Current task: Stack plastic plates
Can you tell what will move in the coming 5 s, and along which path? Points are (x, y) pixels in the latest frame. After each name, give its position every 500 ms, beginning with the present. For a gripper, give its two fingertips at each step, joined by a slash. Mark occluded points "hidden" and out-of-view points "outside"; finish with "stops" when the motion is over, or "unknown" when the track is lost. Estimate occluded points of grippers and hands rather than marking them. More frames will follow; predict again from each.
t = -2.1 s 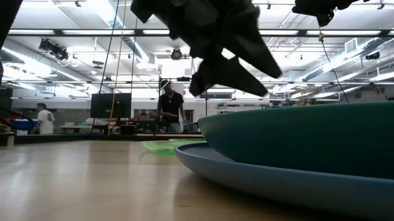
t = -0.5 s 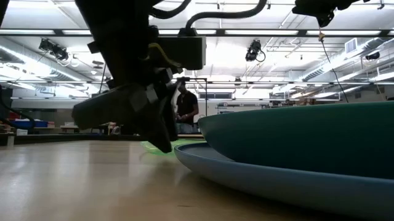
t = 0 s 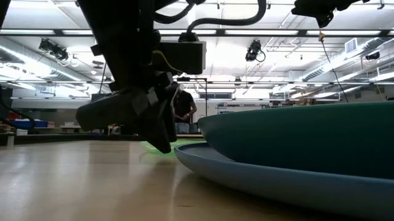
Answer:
translucent green plastic plate: (187, 147) (179, 144) (201, 110) (296, 95) (353, 86) hidden hidden hidden hidden hidden hidden
robot's left gripper: (174, 141)/(169, 152) (164, 156)/(163, 157) (191, 104)/(191, 104) (288, 68)/(288, 68) (356, 97)/(356, 98) (334, 94)/(336, 104) (276, 95)/(273, 103) (246, 96)/(243, 100) (235, 98)/(233, 101) (220, 104)/(218, 107) (211, 121)/(210, 124)

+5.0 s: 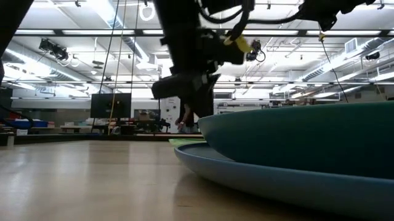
translucent green plastic plate: (203, 143) (203, 143) (203, 143) (203, 143) (201, 142) (213, 123) (267, 89) (324, 75) hidden hidden hidden
robot's left gripper: (211, 121)/(210, 124) (208, 134)/(207, 137) (206, 132)/(206, 138) (200, 142)/(200, 149) (199, 147)/(199, 148) (202, 120)/(202, 120) (217, 93)/(217, 93) (265, 48)/(264, 48) (297, 97)/(293, 101) (293, 49)/(291, 49) (208, 84)/(205, 84)

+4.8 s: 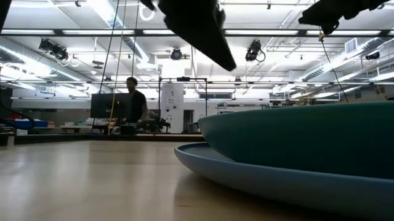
robot's left gripper: (235, 67)/(233, 65) (178, 78)/(177, 78) (125, 81)/(125, 81) (106, 75)/(106, 73) (91, 51)/(89, 49) stops
robot's right gripper: (301, 17)/(298, 23) (311, 5)/(305, 14) (325, 11)/(317, 21) (316, 34)/(310, 43) (317, 30)/(311, 40) stops

